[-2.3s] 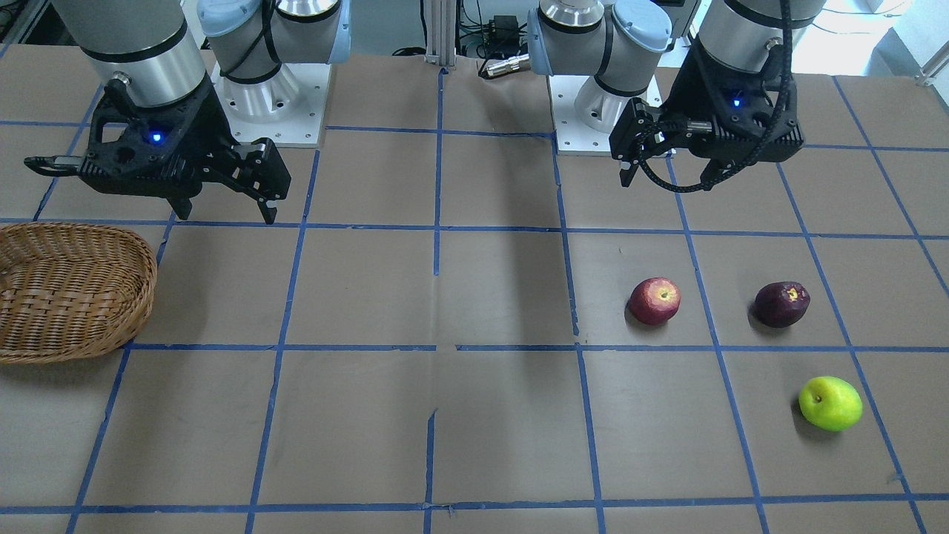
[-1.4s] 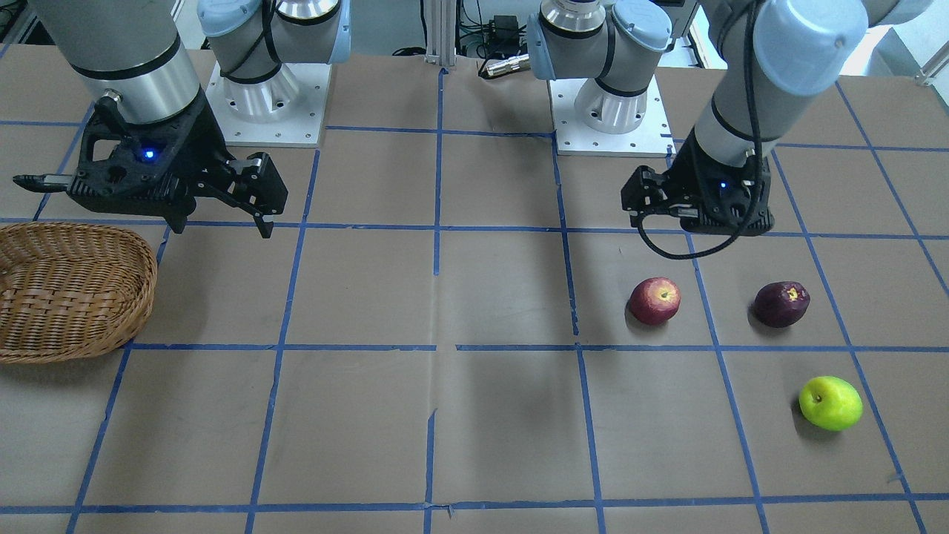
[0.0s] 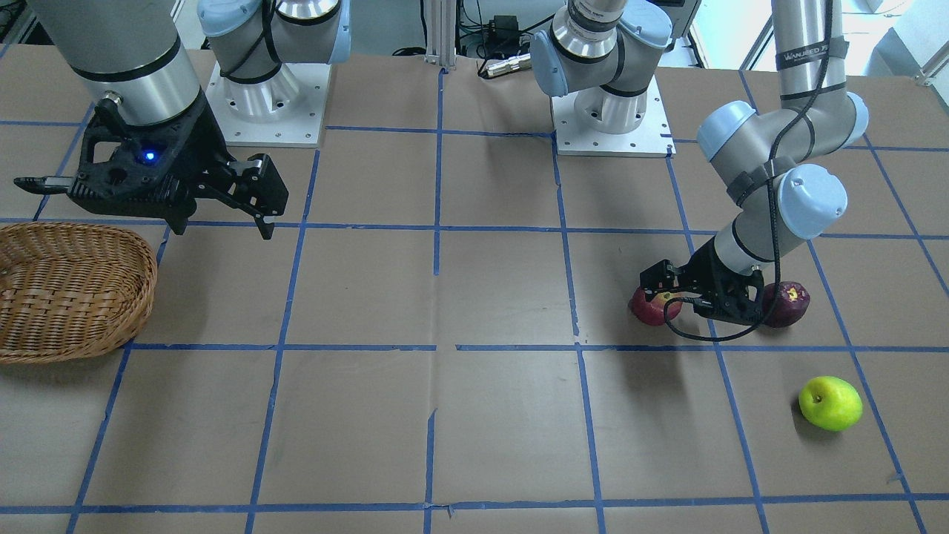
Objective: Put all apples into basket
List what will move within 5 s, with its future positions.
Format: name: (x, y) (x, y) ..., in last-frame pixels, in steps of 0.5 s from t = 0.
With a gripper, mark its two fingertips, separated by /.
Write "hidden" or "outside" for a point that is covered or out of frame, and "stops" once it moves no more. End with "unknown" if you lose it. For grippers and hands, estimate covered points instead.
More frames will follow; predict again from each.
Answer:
red apple: (654, 301) (654, 301) (656, 302) (659, 302) (615, 311) (539, 324) (477, 338) (443, 352) (430, 357) stops
robot's left gripper: (691, 303)/(645, 294) (688, 313)/(642, 304) (695, 313)/(648, 304) (685, 309)/(640, 301) (680, 309)/(642, 302) (608, 319)/(565, 315) (487, 340)/(441, 338) (454, 354)/(409, 352) (516, 358)/(461, 355) (723, 320)/(664, 318) (823, 279)/(773, 278)
robot's right gripper: (267, 233)/(188, 228) (267, 232)/(188, 228) (267, 232)/(188, 228) (267, 233)/(188, 228) (267, 233)/(188, 228) (267, 233)/(188, 228) (267, 232)/(189, 228) (270, 232)/(192, 228) (284, 237)/(208, 234) (399, 302)/(333, 301) (459, 339)/(402, 338)

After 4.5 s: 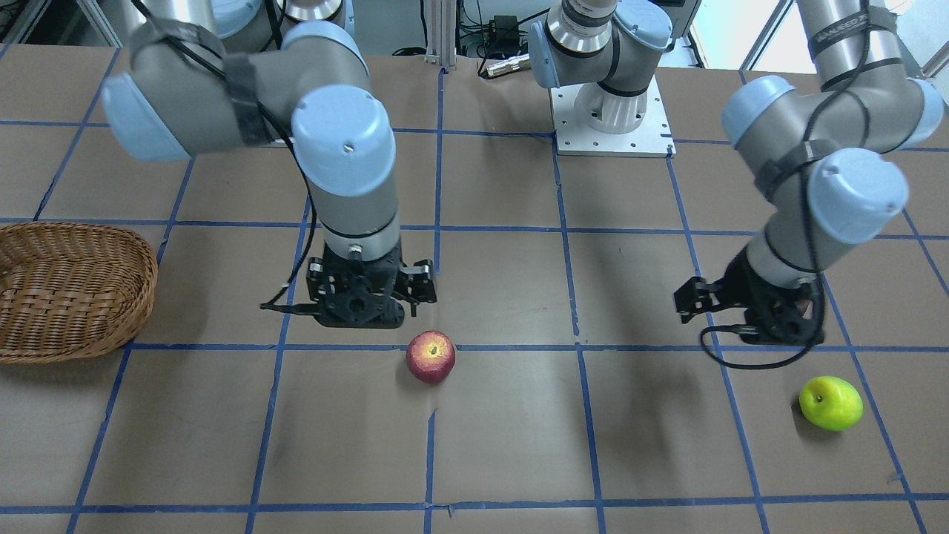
red apple: (430, 357) (430, 357) (397, 360) (341, 364) (281, 367) (90, 337) hidden hidden hidden (7, 319) (7, 319)
dark purple apple: hidden (781, 304) (781, 304) (781, 304) (781, 304) (776, 303) (705, 319) (608, 340) (530, 353) (451, 365) (445, 366)
robot's left gripper: (737, 317)/(678, 315) (825, 277)/(776, 276) (817, 277)/(772, 275) (810, 296)/(766, 293) (803, 304)/(759, 300) (795, 302)/(760, 298) (741, 313)/(700, 308) (597, 343)/(551, 344) (508, 359)/(464, 363) (473, 360)/(430, 367) (498, 350)/(444, 358)
robot's right gripper: (408, 307)/(343, 306) (459, 341)/(403, 339) (455, 361)/(402, 360) (444, 365)/(398, 365) (309, 370)/(253, 369) (114, 341)/(50, 340) outside outside outside (44, 278)/outside (190, 306)/(122, 304)

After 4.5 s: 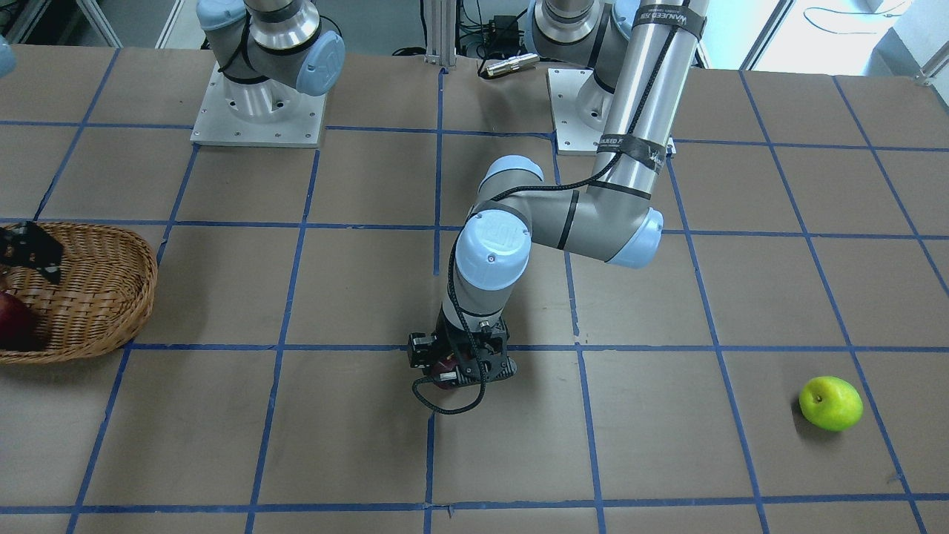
dark purple apple: (445, 366) (445, 366) (445, 366) (445, 366) (445, 366) (445, 366) (415, 364) (323, 356) (236, 343) (153, 327) (70, 311)
green apple: (830, 403) (830, 403) (830, 403) (830, 403) (830, 403) (830, 403) (816, 398) (770, 383) (686, 373) (576, 367) (467, 362)
robot's left gripper: (471, 359)/(428, 366) (507, 349)/(453, 357) (697, 348)/(642, 352) (848, 356)/(797, 352) (873, 378)/(825, 370) (856, 393)/(812, 385) (845, 402)/(808, 395) (807, 388)/(773, 382) (664, 350)/(626, 352) (504, 347)/(463, 355) (462, 351)/(422, 358)
robot's right gripper: (55, 280)/outside (203, 309)/(135, 307) (348, 352)/(285, 344) (447, 365)/(389, 353) (466, 366)/(411, 354) (465, 369)/(413, 358) (459, 368)/(413, 360) (384, 359)/(332, 353) (201, 329)/(144, 323) (85, 303)/(29, 300) (78, 300)/(17, 299)

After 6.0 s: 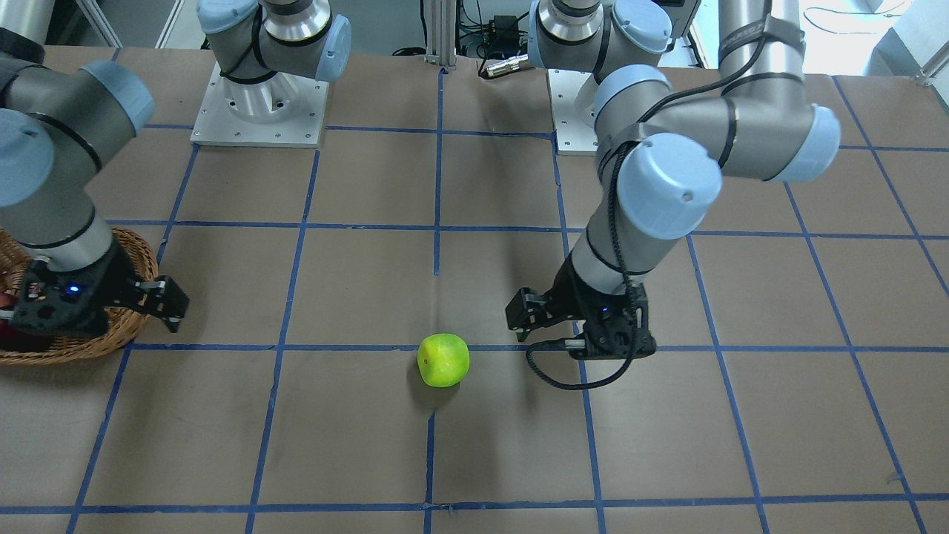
green apple: (443, 360) (443, 360) (443, 360) (443, 360) (367, 352) (238, 338) (137, 321) (93, 302) (102, 287) (113, 276) (113, 276)
robot's left gripper: (578, 330)/(518, 332) (670, 254)/(602, 251) (690, 203)/(618, 201) (704, 199)/(629, 197) stops
robot's right gripper: (175, 326)/(109, 323) (343, 350)/(281, 345) (457, 343)/(399, 339) (471, 367)/(417, 364) (461, 372)/(415, 370) (327, 370)/(274, 368) (155, 323)/(102, 321) (125, 310)/(72, 309) (116, 297)/(51, 294) (124, 238)/(51, 233) (225, 201)/(151, 193)

